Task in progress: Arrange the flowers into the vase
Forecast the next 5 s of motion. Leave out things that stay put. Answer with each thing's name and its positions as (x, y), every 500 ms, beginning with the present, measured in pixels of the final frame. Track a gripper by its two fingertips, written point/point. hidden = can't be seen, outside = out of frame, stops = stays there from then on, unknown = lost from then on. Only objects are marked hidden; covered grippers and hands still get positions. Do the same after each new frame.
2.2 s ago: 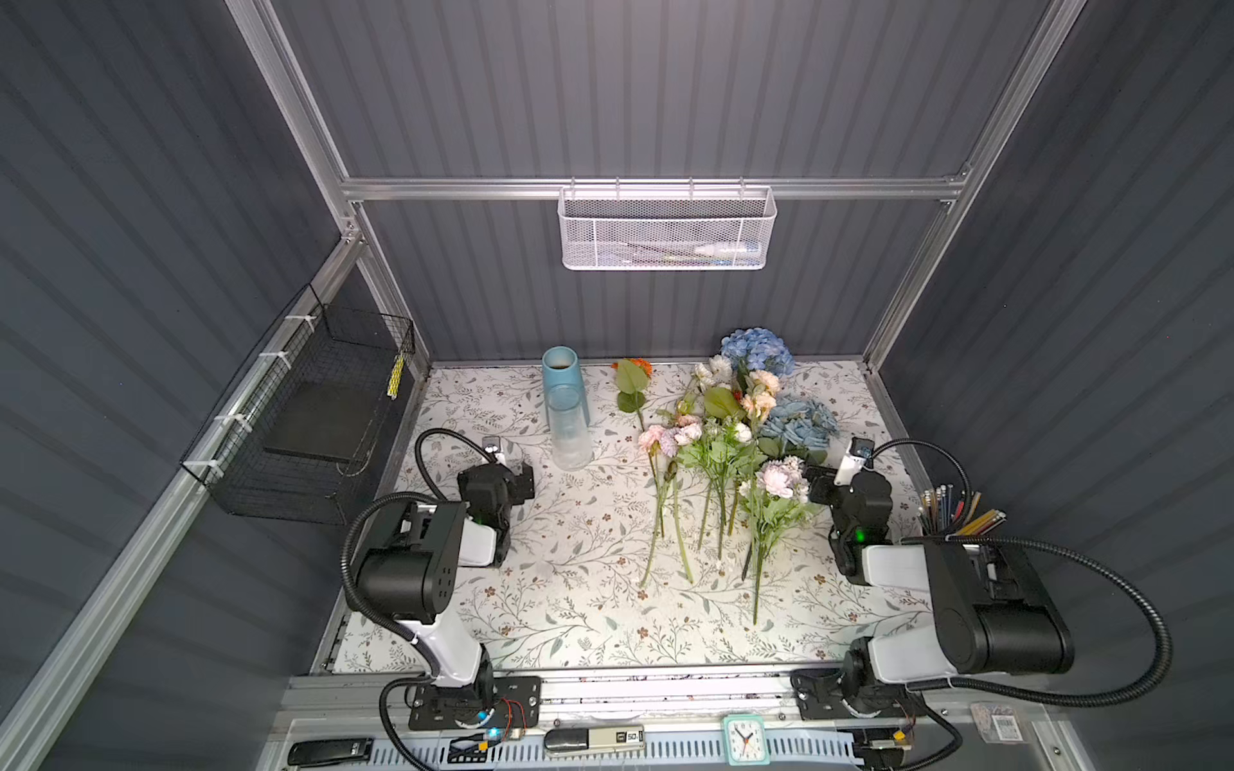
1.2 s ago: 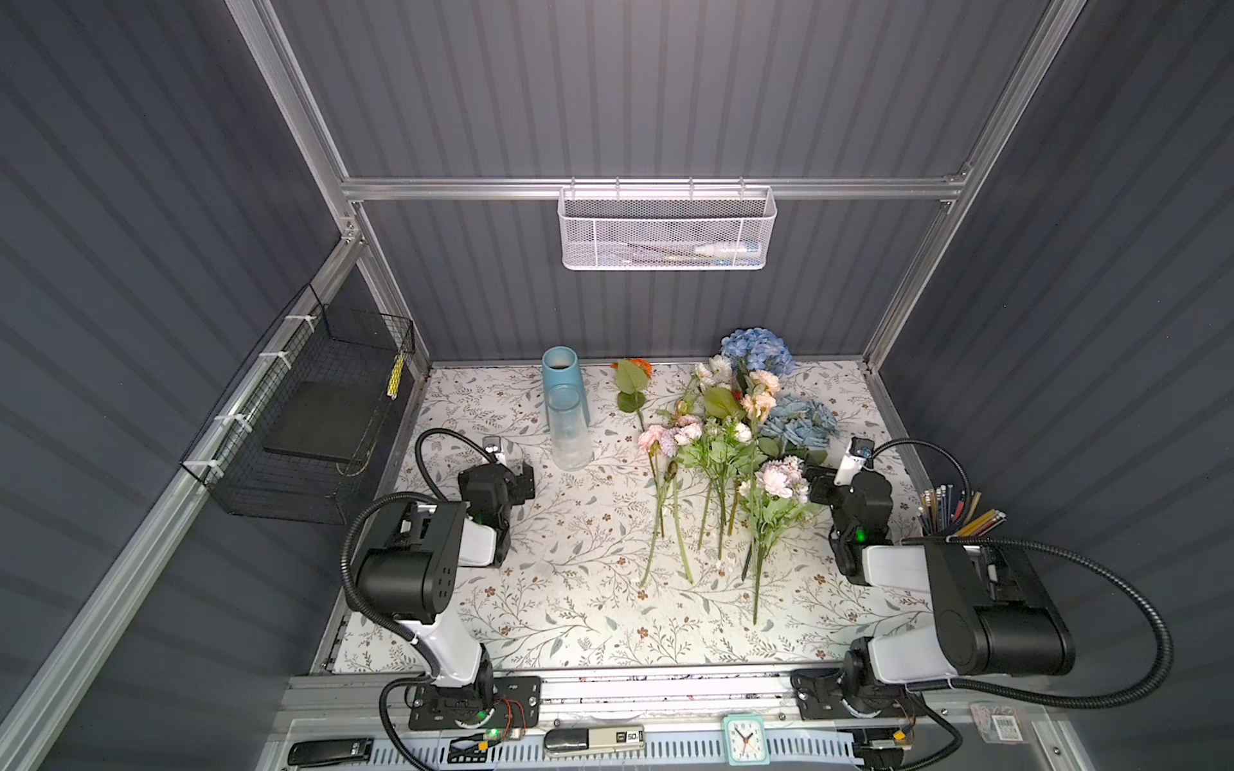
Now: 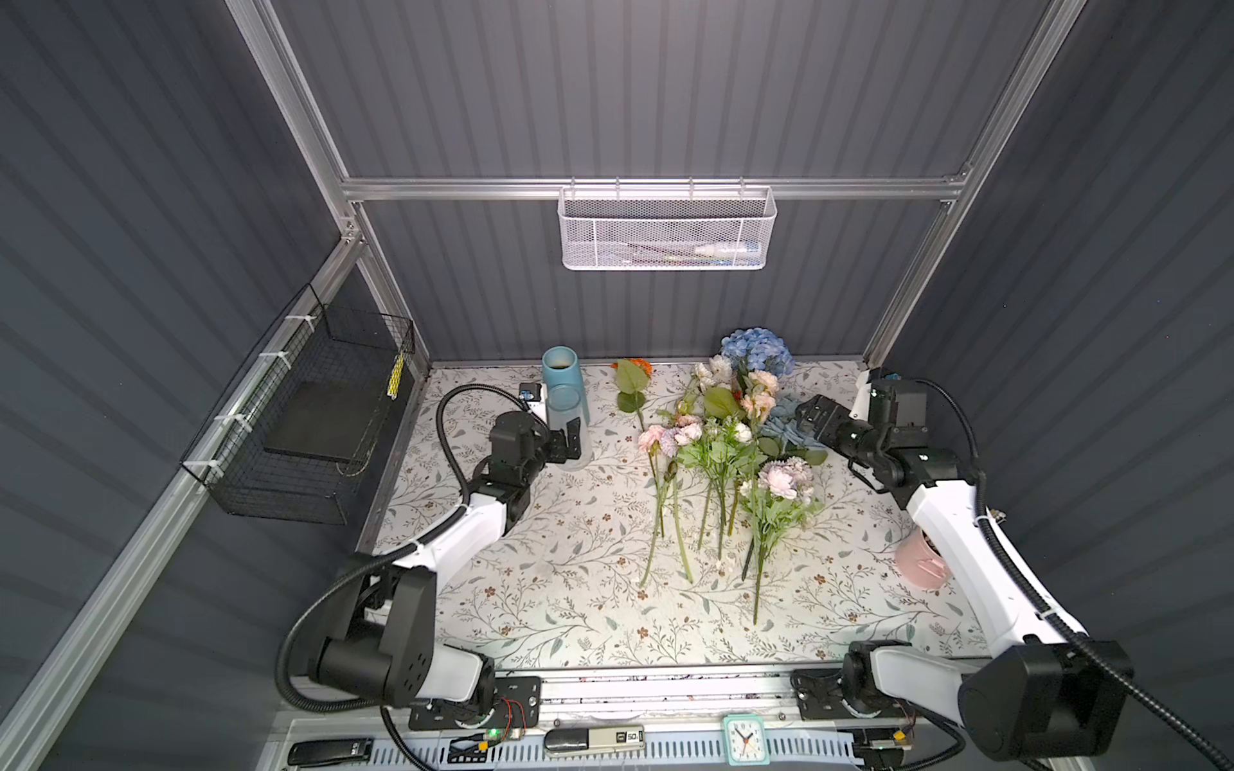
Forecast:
clear glass vase: (571, 428) (571, 428) (573, 428) (600, 459) (605, 468) stops
cream peony stem: (754, 422) (754, 422) (754, 422) (754, 422) (753, 424) (752, 426) (757, 422) (786, 401) (764, 346) (698, 259) (626, 244)
robot's left gripper: (532, 417)/(579, 420) (548, 401)/(590, 403) (561, 406)/(593, 409) (592, 440)/(626, 450) (575, 443)/(624, 454) (568, 414)/(619, 418) (553, 405)/(603, 401) (552, 396)/(600, 389) (521, 390)/(562, 375) (501, 409)/(535, 388) (514, 421)/(545, 400)
robot's right gripper: (799, 409)/(839, 432) (787, 415)/(824, 439) (767, 419)/(796, 430) (756, 434)/(769, 439) (747, 445)/(757, 448) (755, 478)/(767, 482) (755, 466)/(759, 468) (776, 435)/(778, 436) (762, 393)/(764, 394) (685, 324)/(687, 323) (593, 316)/(595, 315)

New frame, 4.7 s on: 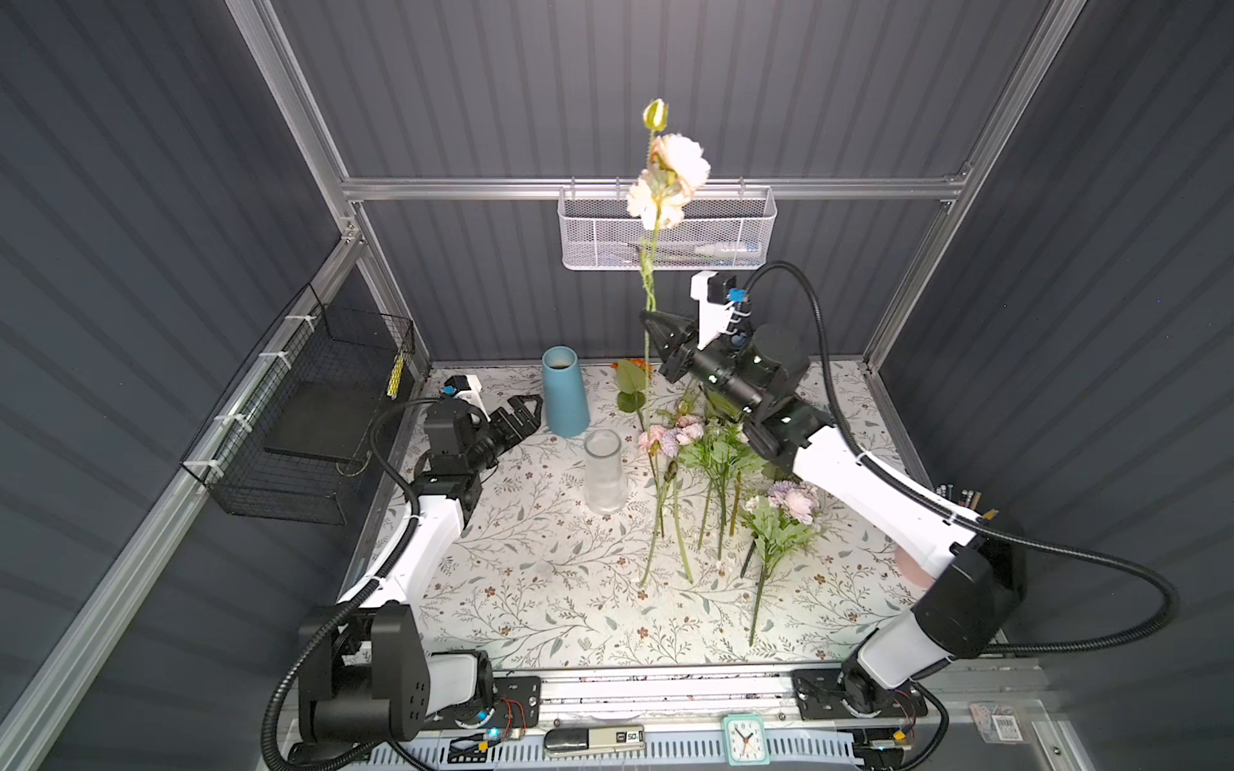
cream peony stem: (663, 222) (601, 259) (598, 273) (630, 249) (617, 297) (573, 364) (572, 366) (571, 368) stops
robot's left gripper: (507, 420)/(539, 398) (516, 424)/(546, 403) (516, 419)/(548, 401) (516, 417)/(548, 401) (520, 417)/(550, 401) (523, 415)/(553, 401) (525, 421)/(554, 407) (542, 440)/(576, 432) (531, 435)/(568, 424) (527, 431)/(565, 419) (525, 427)/(564, 416)
robot's right gripper: (642, 314)/(644, 313) (581, 326)/(584, 325) (577, 380)/(579, 378) (599, 331)/(601, 329) (596, 364)/(598, 363) (579, 419)/(581, 418) (587, 430)/(603, 417) (635, 417)/(655, 408) (631, 424)/(643, 424) stops

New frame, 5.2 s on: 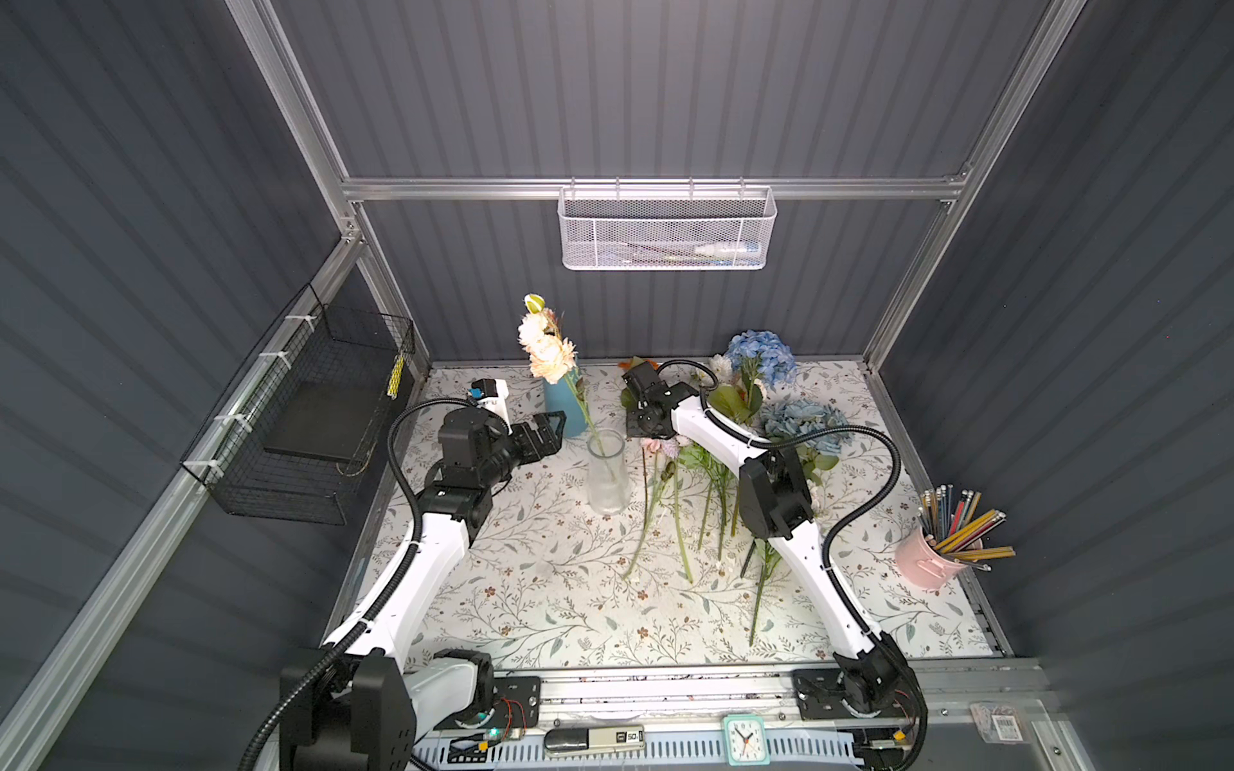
orange flower: (638, 405) (632, 382) (632, 348) (642, 327) (630, 279) (602, 233) (574, 302) (551, 355) (538, 378) stops
robot's left gripper: (524, 426)/(564, 415) (524, 425)/(564, 414) (524, 425)/(563, 414) (526, 425)/(564, 413) (527, 423)/(565, 410) (522, 423)/(560, 411) (521, 424)/(560, 412) (525, 424)/(563, 412) (526, 430)/(563, 419) (534, 466)/(569, 456) (539, 468)/(574, 459)
robot's right gripper: (640, 428)/(641, 428) (635, 409)/(636, 409) (633, 385)/(634, 385) (661, 387)/(662, 386) (644, 319)/(645, 318) (606, 288)/(607, 287) (587, 344)/(587, 344) (582, 412)/(582, 411) (603, 430)/(614, 421) (660, 455)/(687, 447) (664, 494)/(703, 485)

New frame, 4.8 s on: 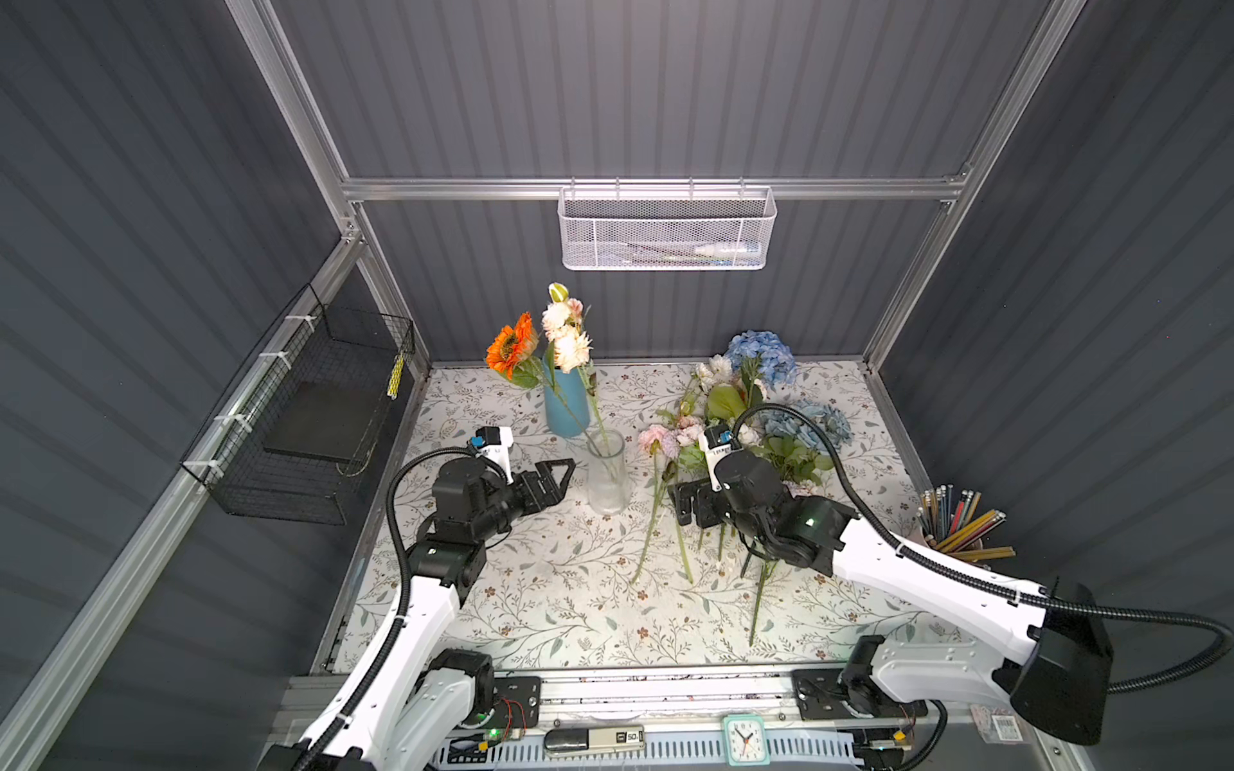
pink peony stem: (663, 474) (663, 474) (663, 474) (661, 473) (656, 454) (656, 403) (672, 331) (657, 289) (633, 326) (607, 366) (585, 383)
robot's left gripper: (538, 474)/(572, 463) (539, 465)/(575, 458) (533, 465)/(569, 458) (535, 470)/(570, 462) (535, 476)/(570, 470) (547, 475)/(580, 476) (556, 441)/(588, 448) (551, 403)/(586, 407) (546, 400)/(583, 402) (549, 416)/(585, 421) (559, 427)/(592, 434)
robot's right gripper: (671, 487)/(717, 475) (642, 497)/(672, 495) (645, 509)/(664, 508) (650, 508)/(659, 508) (651, 496)/(653, 496) (665, 449)/(667, 449) (678, 391)/(679, 391) (635, 360)/(636, 359) (611, 375)/(613, 373) (603, 422)/(604, 421) (600, 441)/(601, 439)

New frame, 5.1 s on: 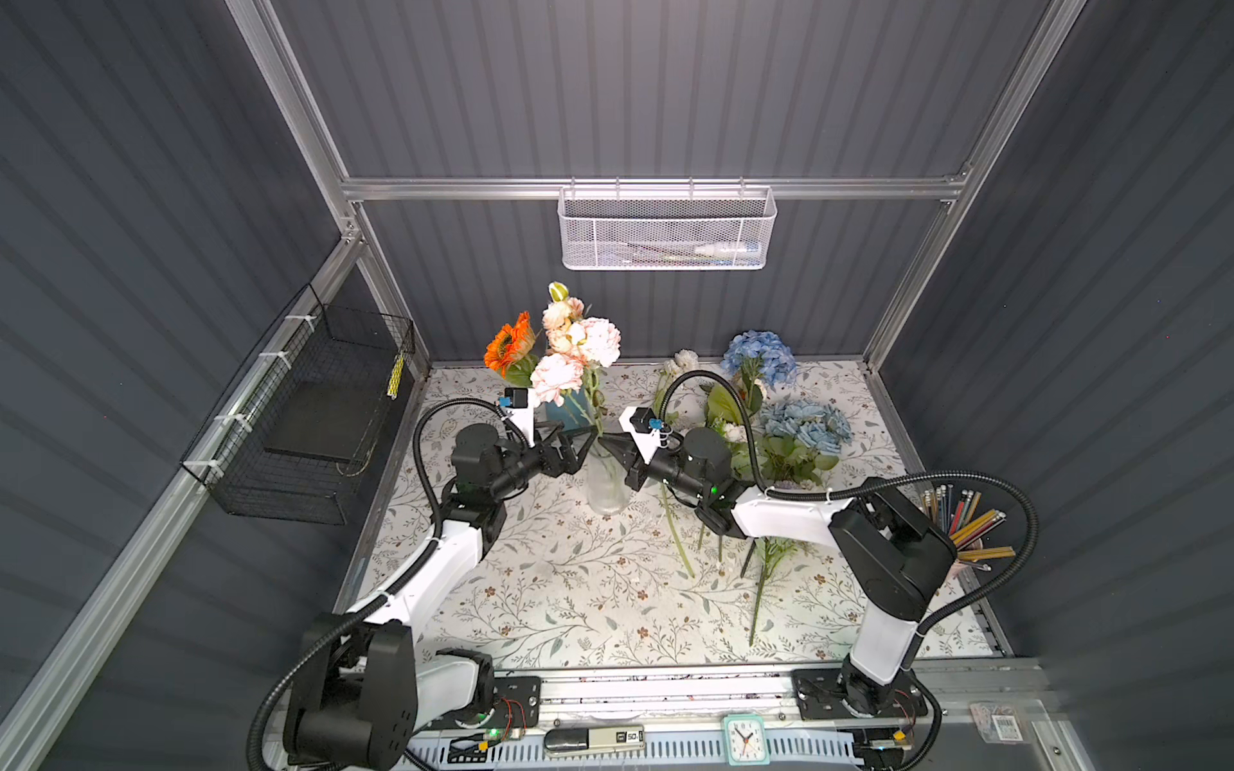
pink peony stem: (580, 385) (577, 385) (574, 385) (578, 397) (606, 398) (625, 393) stops
leafy pale lilac flower bunch: (717, 459) (717, 459) (717, 459) (717, 459) (717, 459) (717, 459) (717, 459) (717, 459) (726, 453) (733, 406) (728, 358)
robot's left gripper: (565, 423)/(597, 430) (568, 404)/(597, 409) (564, 405)/(594, 408) (565, 426)/(598, 429) (561, 430)/(598, 434) (559, 437)/(595, 442) (552, 443)/(589, 446) stops
robot's right gripper: (598, 440)/(599, 439) (594, 440)/(595, 439) (602, 450)/(610, 438) (639, 447)/(651, 433) (654, 430)/(674, 419) (692, 472)/(712, 469) (704, 499)/(724, 499) (712, 498)/(722, 498) (719, 494)/(721, 494) (728, 445)/(730, 445) (737, 389)/(739, 388)

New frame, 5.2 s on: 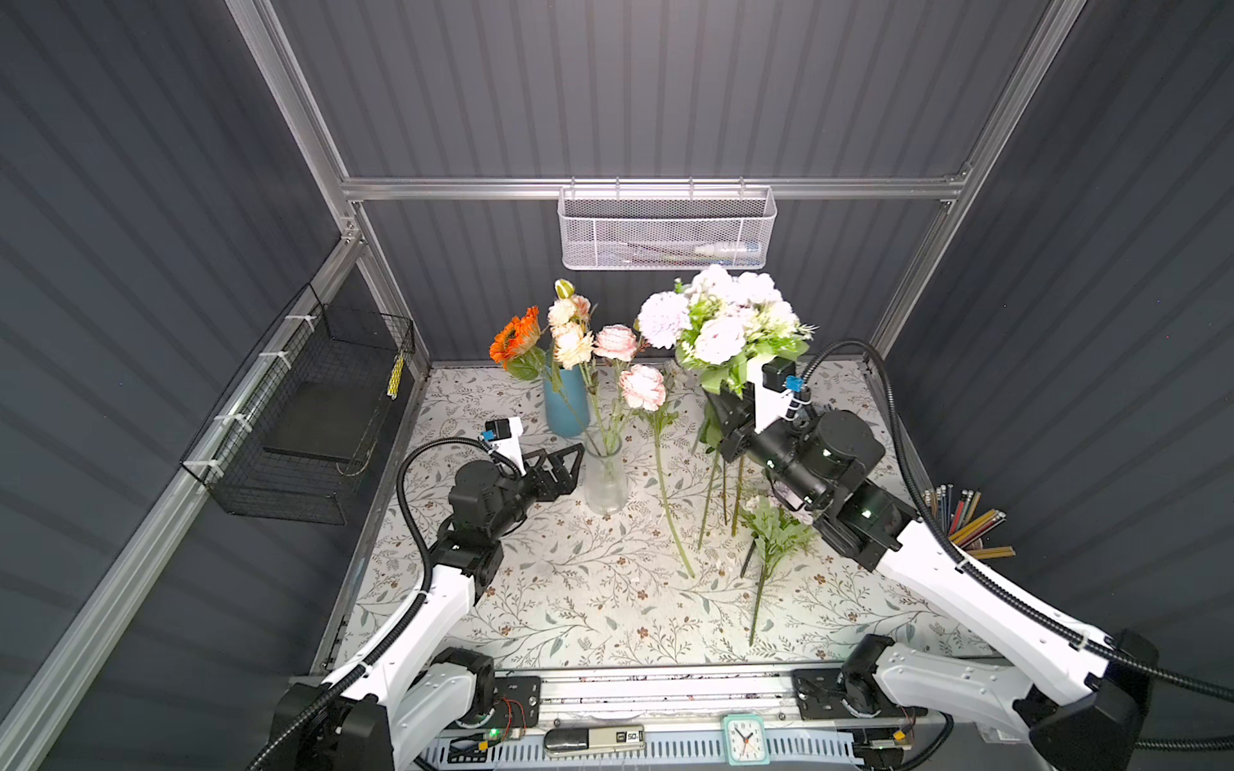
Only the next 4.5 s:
leafy pale lilac flower bunch: (725, 341) (617, 362) (591, 389) (583, 412) (583, 424) (583, 430) stops
robot's left gripper: (547, 451)/(582, 447) (541, 455)/(578, 451) (527, 455)/(563, 448) (543, 460)/(577, 461) (540, 471)/(574, 470) (556, 475)/(588, 476) (555, 468)/(588, 468) (523, 485)/(562, 473) (512, 492)/(551, 475) (530, 488)/(566, 475)
robot's right gripper: (706, 384)/(708, 383) (612, 396)/(613, 395) (582, 404)/(583, 402) (591, 425)/(592, 423) (599, 444)/(600, 443) (593, 448)/(603, 436) (610, 458)/(629, 435) (647, 449)/(672, 427) (732, 426)/(760, 421) (738, 445)/(750, 444)

